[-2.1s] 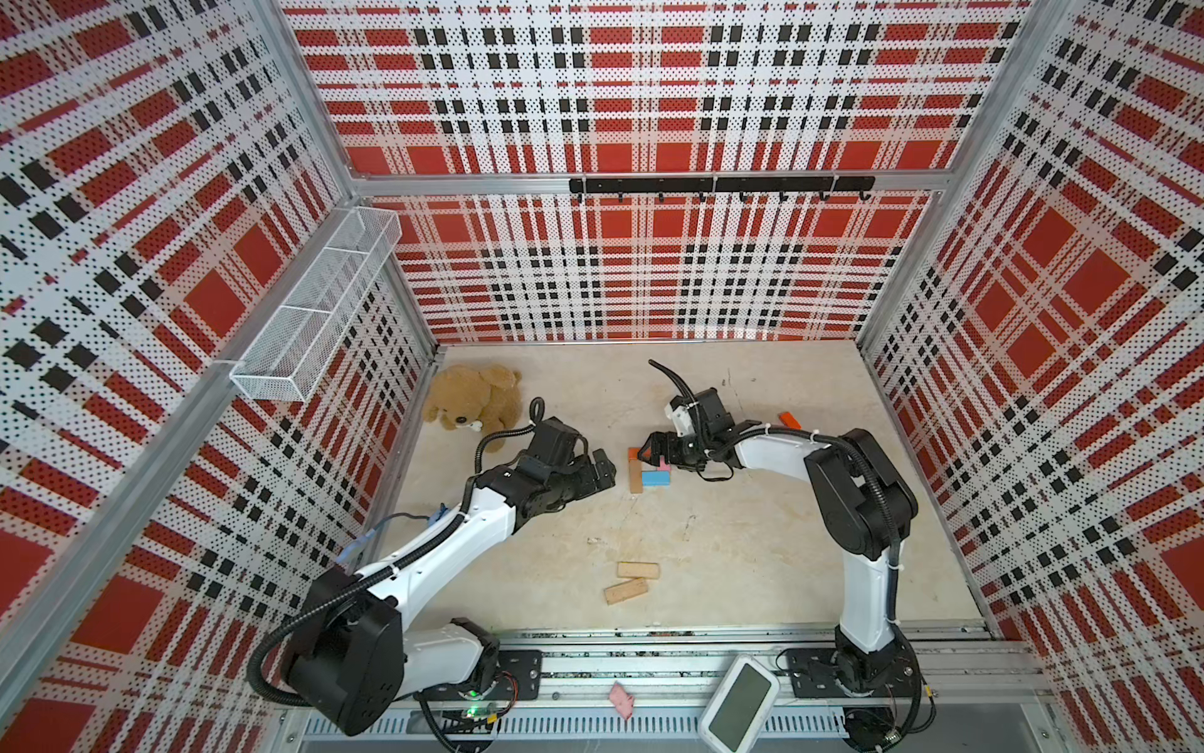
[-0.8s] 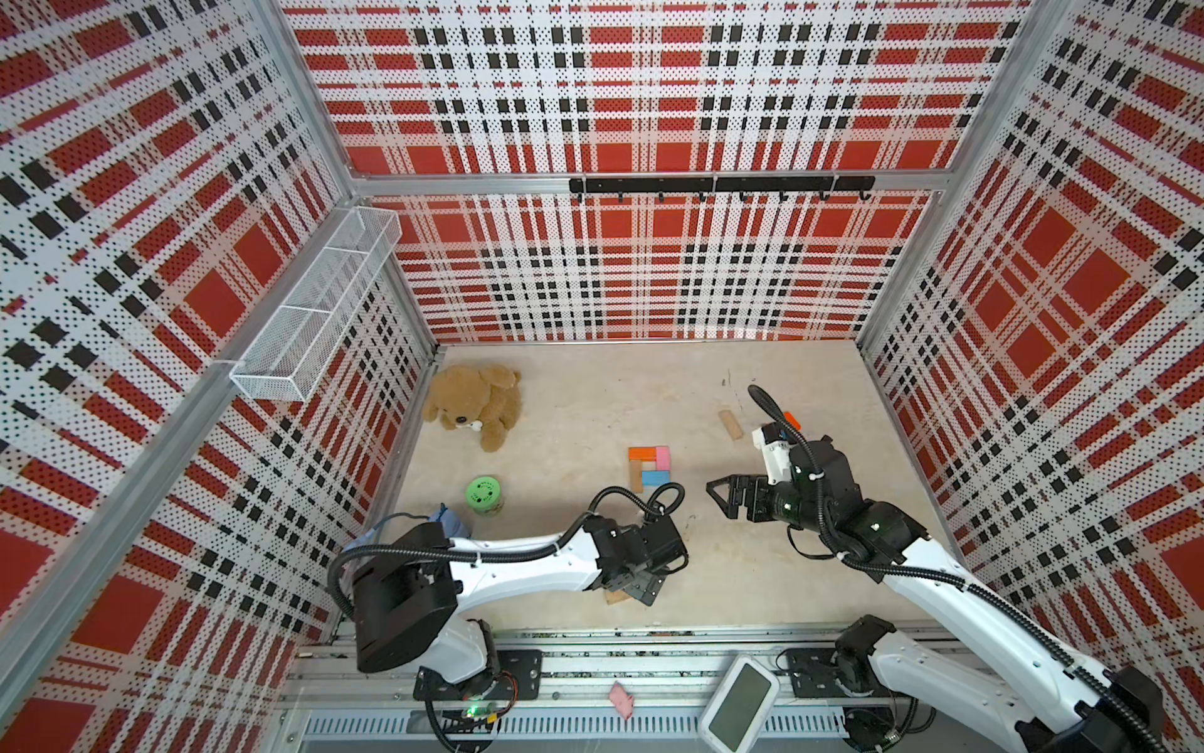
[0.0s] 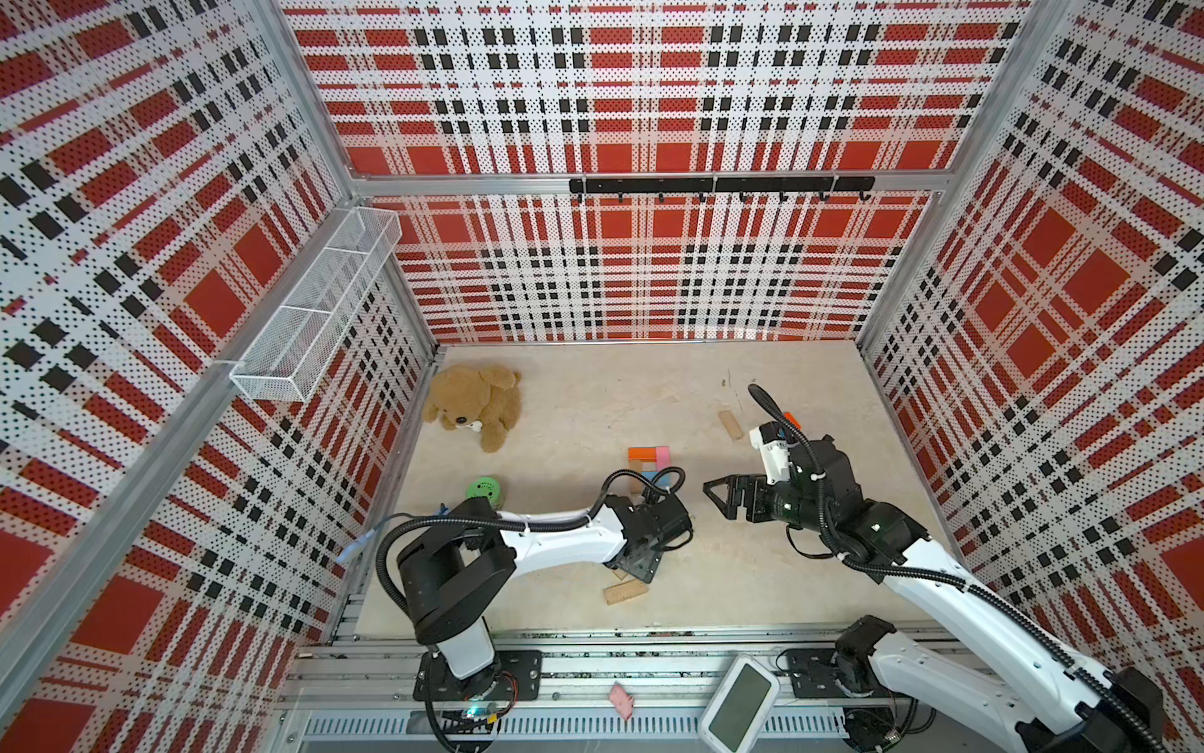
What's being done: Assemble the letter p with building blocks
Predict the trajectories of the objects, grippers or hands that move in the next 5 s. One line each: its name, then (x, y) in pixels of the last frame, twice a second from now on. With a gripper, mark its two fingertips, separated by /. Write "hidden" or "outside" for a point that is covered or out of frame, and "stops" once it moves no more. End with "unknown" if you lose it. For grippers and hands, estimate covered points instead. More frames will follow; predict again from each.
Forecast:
robot's left gripper: (602, 539)/(641, 561) (592, 553)/(621, 564) (601, 557)/(622, 564) (609, 561)/(622, 566) (632, 546)/(645, 550) (631, 534)/(644, 534) (628, 530)/(642, 530) (630, 524)/(644, 524) stops
robot's right gripper: (704, 487)/(740, 485) (699, 490)/(735, 487) (697, 492)/(732, 488) (695, 494)/(731, 489) (692, 497)/(728, 491) stops

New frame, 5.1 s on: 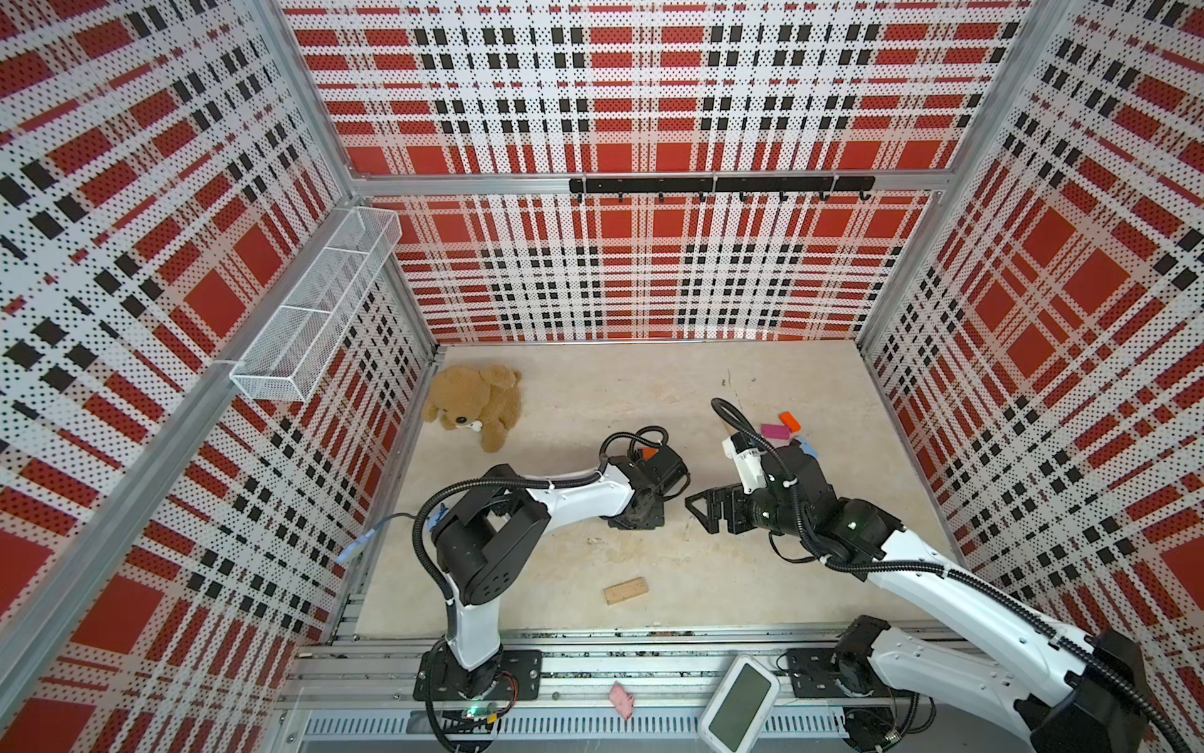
robot's left gripper: (631, 518)/(644, 517) (631, 518)/(644, 517) (631, 517)/(644, 517) (630, 518)/(645, 517) (631, 516)/(648, 515) (626, 518)/(654, 516) (614, 516)/(659, 513) (584, 526)/(628, 519) (589, 525)/(625, 510) (611, 521)/(640, 505) (618, 518)/(644, 502)
robot's right gripper: (686, 502)/(723, 493) (685, 503)/(723, 493) (685, 503)/(723, 494) (684, 504)/(722, 494) (684, 504)/(722, 494) (684, 501)/(723, 491) (688, 498)/(726, 487) (684, 500)/(697, 498) (658, 506)/(665, 506) (650, 512)/(657, 512) (644, 514)/(651, 514)

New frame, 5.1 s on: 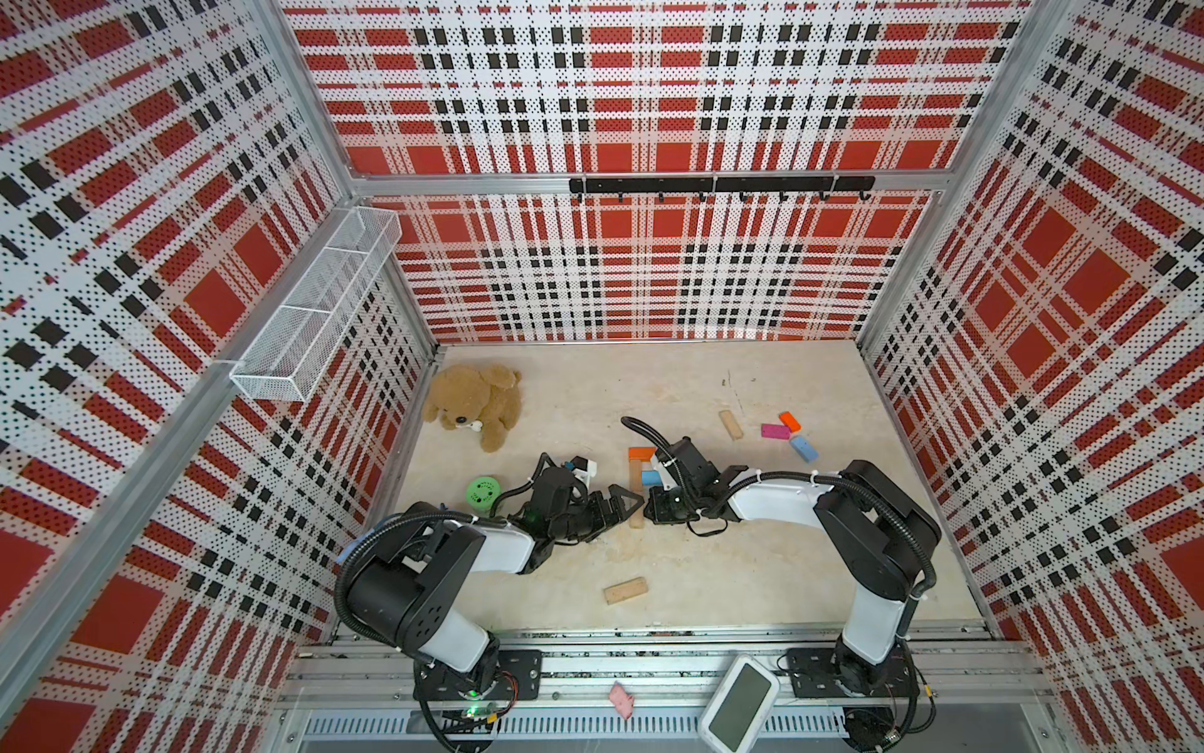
robot's left gripper: (616, 518)/(642, 501) (613, 519)/(638, 500) (627, 514)/(646, 496) (629, 514)/(647, 496) (629, 514)/(646, 495) (629, 514)/(646, 495) (628, 513)/(646, 494) (624, 523)/(644, 503) (611, 497)/(640, 489) (624, 511)/(672, 514) (618, 520)/(665, 526)
robot's right gripper: (643, 514)/(650, 514) (644, 512)/(650, 512) (645, 508)/(651, 508) (644, 507)/(650, 507) (644, 507)/(650, 507) (644, 507)/(650, 507) (643, 506)/(650, 506) (647, 506)/(655, 505) (671, 469)/(688, 468) (729, 406)/(770, 420) (758, 392)/(798, 411)

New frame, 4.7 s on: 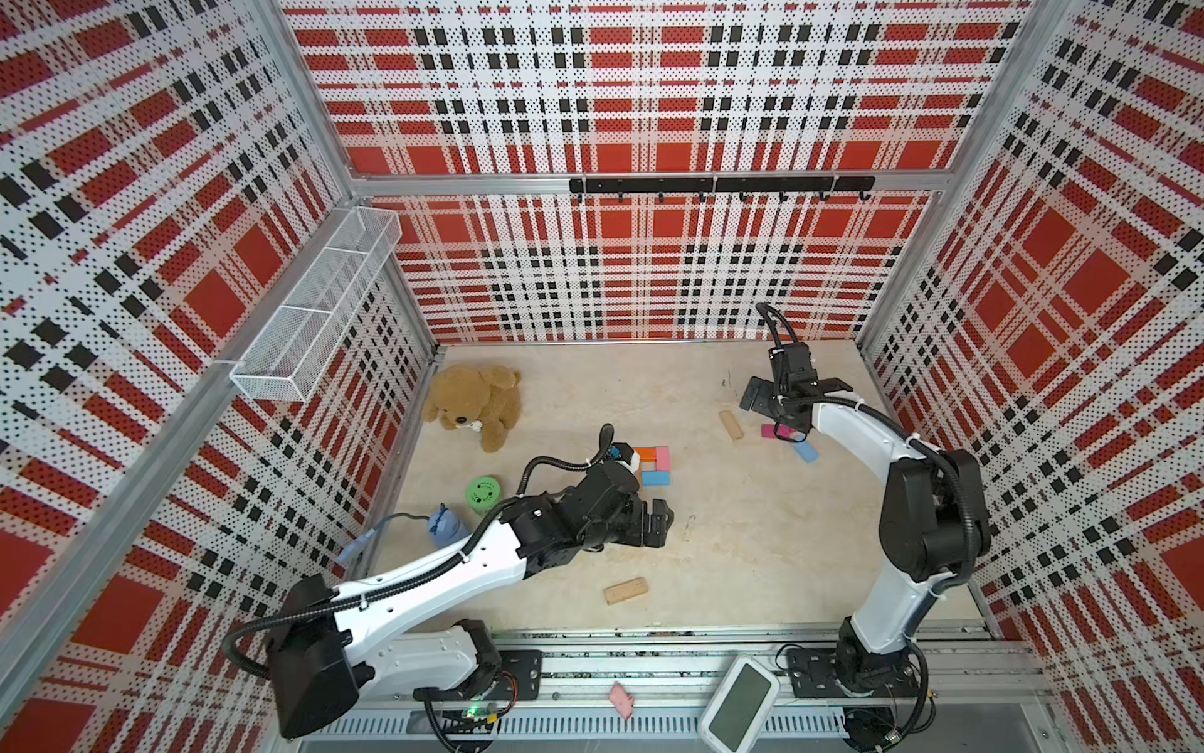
robot's left gripper: (623, 510)/(672, 517) (621, 515)/(668, 522) (618, 508)/(663, 515) (623, 503)/(666, 510) (623, 504)/(666, 510) (624, 504)/(666, 510) (626, 507)/(668, 514) (644, 519)/(686, 538) stops
robot's right gripper: (749, 397)/(790, 414) (763, 398)/(801, 419) (766, 404)/(800, 425) (769, 403)/(799, 425) (773, 407)/(796, 423) (775, 409)/(794, 420) (764, 397)/(784, 408) (726, 436)/(748, 441) (722, 452)/(743, 456) (711, 452)/(733, 455) (706, 453)/(734, 455)

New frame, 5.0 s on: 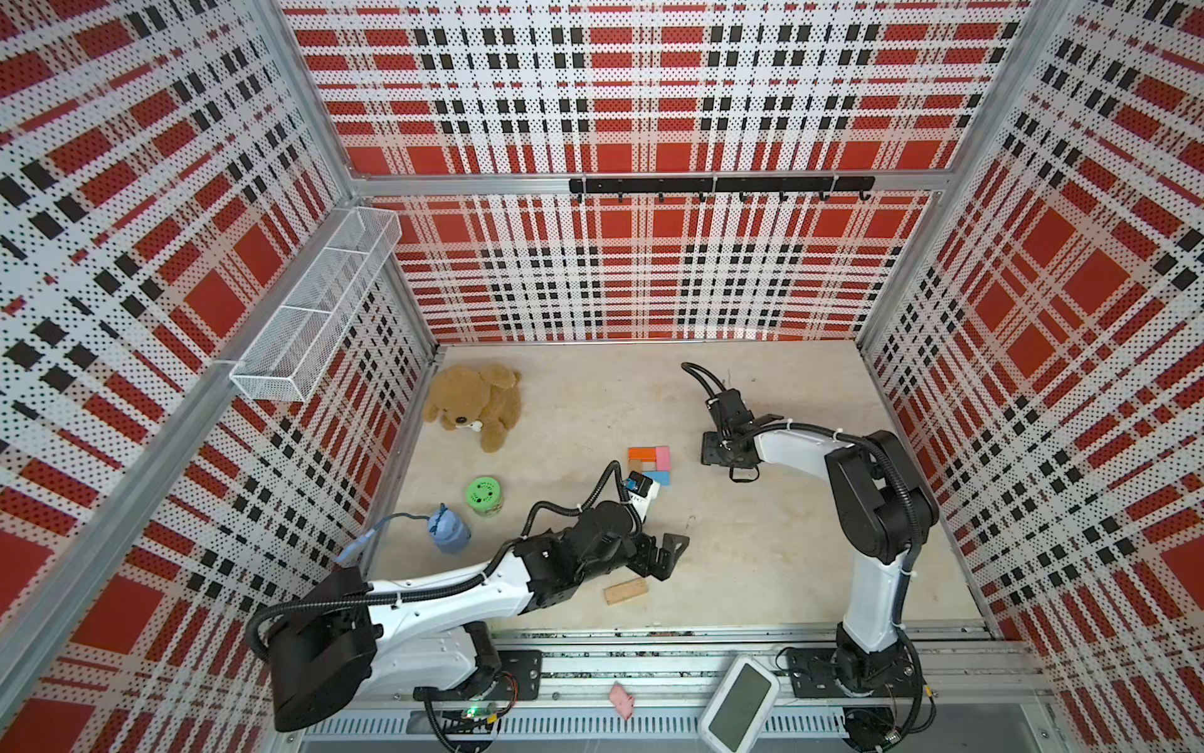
robot's right gripper: (706, 453)/(734, 455) (707, 446)/(745, 450) (773, 431)/(812, 447) (781, 441)/(819, 459) (782, 437)/(818, 457) (776, 444)/(803, 458) (776, 430)/(811, 445) (775, 439)/(799, 448) (783, 444)/(797, 449) (778, 437)/(790, 441) (763, 455)/(775, 460)

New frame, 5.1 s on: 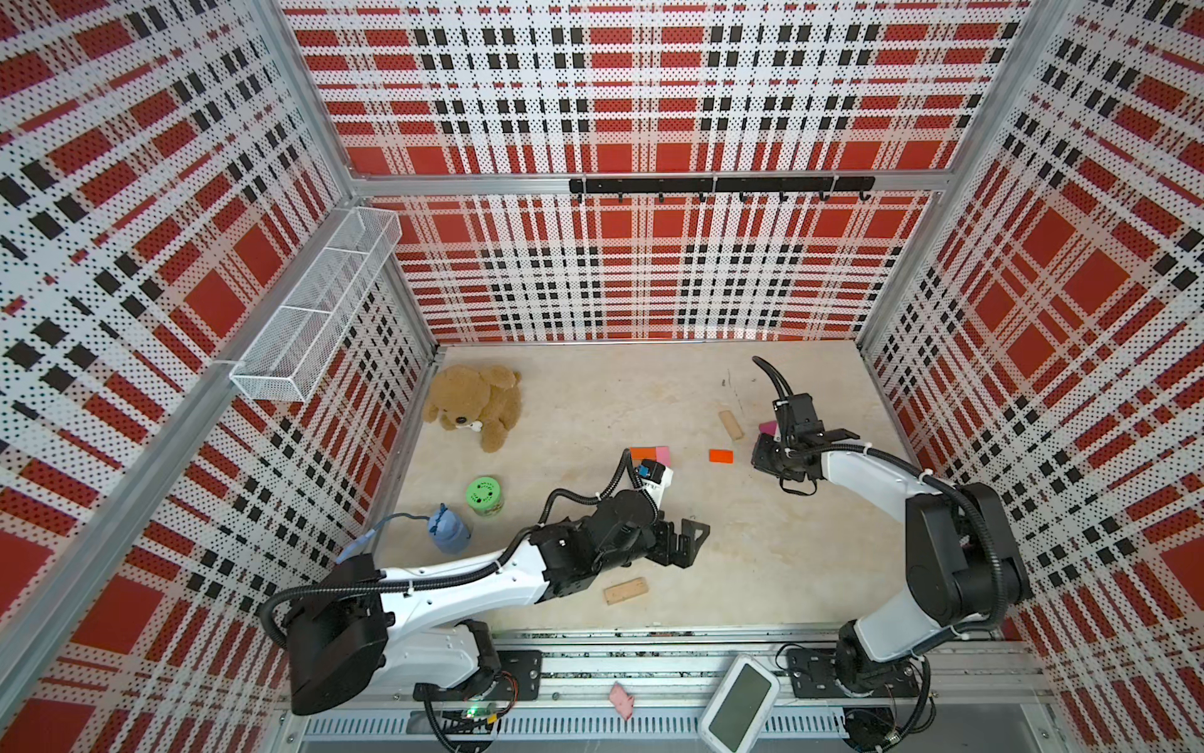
robot's right gripper: (757, 458)/(769, 463) (752, 469)/(764, 473) (740, 467)/(755, 469) (736, 467)/(758, 470) (751, 457)/(763, 463) (745, 457)/(753, 462) (743, 457)/(750, 461) (740, 457)/(748, 461) stops

